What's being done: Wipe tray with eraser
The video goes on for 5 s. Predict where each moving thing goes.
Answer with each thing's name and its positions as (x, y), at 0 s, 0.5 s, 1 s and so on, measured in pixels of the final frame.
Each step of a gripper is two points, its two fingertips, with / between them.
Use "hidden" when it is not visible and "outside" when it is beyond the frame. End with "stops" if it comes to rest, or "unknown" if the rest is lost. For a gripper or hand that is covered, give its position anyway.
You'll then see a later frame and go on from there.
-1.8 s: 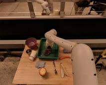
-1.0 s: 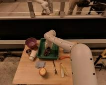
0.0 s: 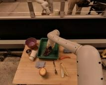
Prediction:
black eraser: (50, 48) (51, 48) (52, 48) (51, 48) (48, 49) (50, 49) (52, 49) (52, 49) (49, 48) (51, 50) (51, 52)
robot's right gripper: (50, 47)/(49, 47) (53, 47)/(52, 47) (54, 47)/(53, 47) (52, 47)/(51, 47) (48, 47)/(47, 47) (48, 48)/(47, 49) (53, 48)/(52, 48) (53, 47)/(52, 47) (49, 47)/(48, 47) (51, 49)/(50, 49) (51, 51)/(50, 52)

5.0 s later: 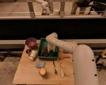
black eraser: (51, 52) (53, 52) (51, 50) (48, 49) (50, 51) (52, 51) (53, 49) (51, 48) (50, 50) (52, 50) (53, 50)
robot's right gripper: (51, 51)/(50, 52) (54, 50)/(52, 50) (54, 48)/(53, 47) (48, 48)/(47, 48) (50, 50)/(49, 50) (53, 51)/(51, 51) (54, 48)/(53, 48) (51, 47)/(50, 47) (50, 49)/(49, 49) (51, 51)/(50, 51) (55, 50)/(54, 50)

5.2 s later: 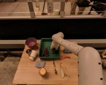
black eraser: (54, 50) (52, 50) (50, 51) (51, 51) stops
robot's right gripper: (54, 49)/(53, 49) (51, 48)/(50, 48) (51, 50)/(50, 50) (52, 50)/(51, 50) stops

